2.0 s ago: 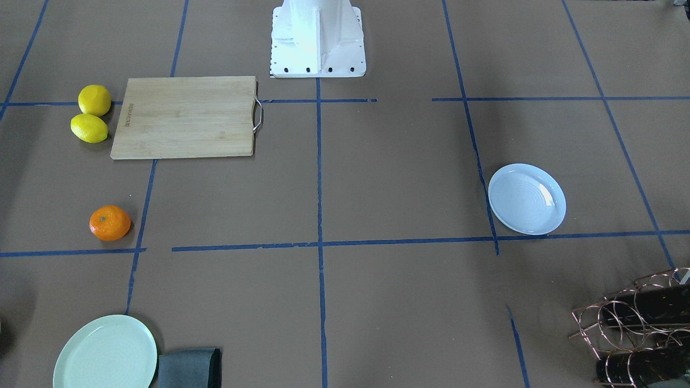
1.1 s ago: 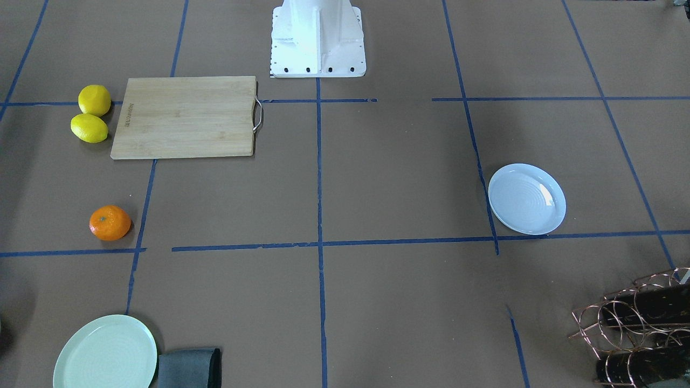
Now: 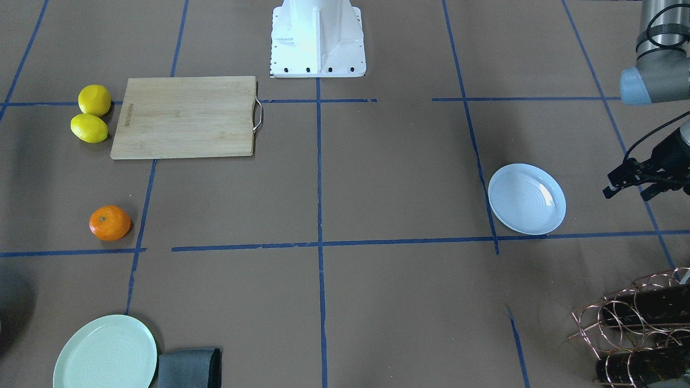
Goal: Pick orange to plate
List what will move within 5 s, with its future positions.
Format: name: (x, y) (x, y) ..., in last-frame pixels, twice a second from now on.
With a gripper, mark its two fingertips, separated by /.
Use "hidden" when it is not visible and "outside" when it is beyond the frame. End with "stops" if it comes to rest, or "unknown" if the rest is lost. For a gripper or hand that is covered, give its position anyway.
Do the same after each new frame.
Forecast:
pale blue plate: (527, 198) (527, 198) (527, 198) (527, 198) (527, 198) (524, 198) (520, 198) (517, 198) (516, 198) (515, 198) (510, 199)
robot's left gripper: (646, 197)/(611, 194) (614, 201)/(581, 200) (598, 201)/(565, 200) (587, 202)/(554, 201) (580, 205)/(549, 204) (567, 206)/(549, 206) (553, 205)/(553, 205) (560, 205)/(548, 205) (567, 202)/(535, 200) (558, 199)/(527, 198) (544, 199)/(537, 199)

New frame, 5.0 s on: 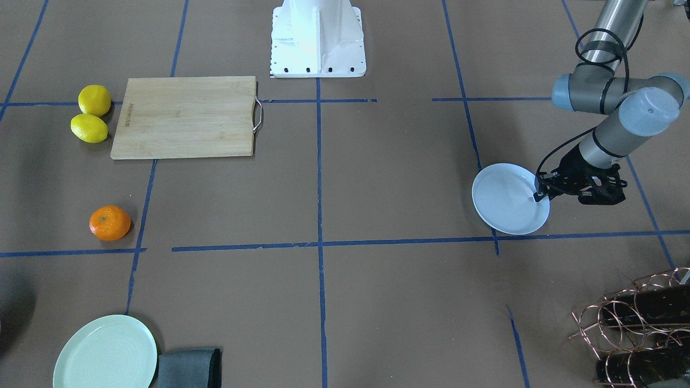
pale blue plate: (511, 198) (501, 211) (490, 224) (410, 223) (333, 222) (326, 221) stops
robot's left gripper: (545, 199)/(536, 199) (546, 200)/(545, 200) (529, 218)/(528, 218) (421, 212)/(421, 212) (366, 207)/(365, 208) (374, 208)/(362, 210) (443, 222)/(405, 220) (470, 231)/(430, 228) (474, 231)/(434, 228) (476, 230)/(436, 227) (483, 229)/(443, 227)
robot's right gripper: outside outside outside (14, 219)/outside (49, 218)/(3, 224) (67, 218)/(21, 223) (110, 219)/(66, 223) (125, 220)/(82, 224) (131, 220)/(89, 225) (135, 224)/(96, 229) (135, 226)/(102, 231)

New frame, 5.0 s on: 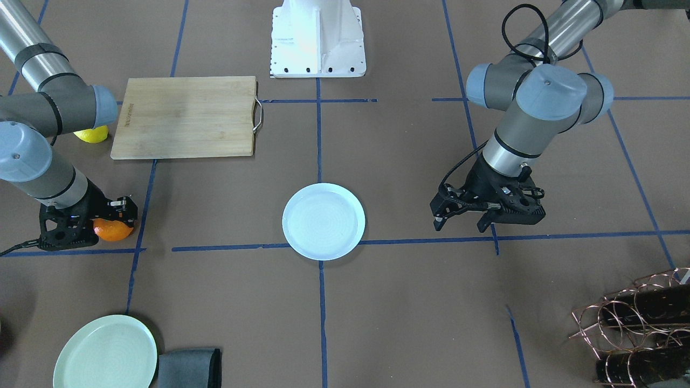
orange: (113, 224) (166, 228) (220, 223) (275, 216) (329, 209) (329, 212) stops
robot's left gripper: (481, 229)/(441, 228) (529, 228)/(483, 224) (586, 229)/(536, 226) (606, 227)/(558, 226) (621, 226)/(574, 227) (649, 215)/(600, 213) outside/(680, 193) outside outside outside outside
robot's right gripper: (134, 226)/(102, 231) (180, 228)/(146, 233) (277, 224)/(245, 227) (339, 212)/(308, 215) (342, 209)/(312, 212) (320, 228)/(278, 229) (200, 246)/(149, 251) (24, 238)/outside outside outside outside

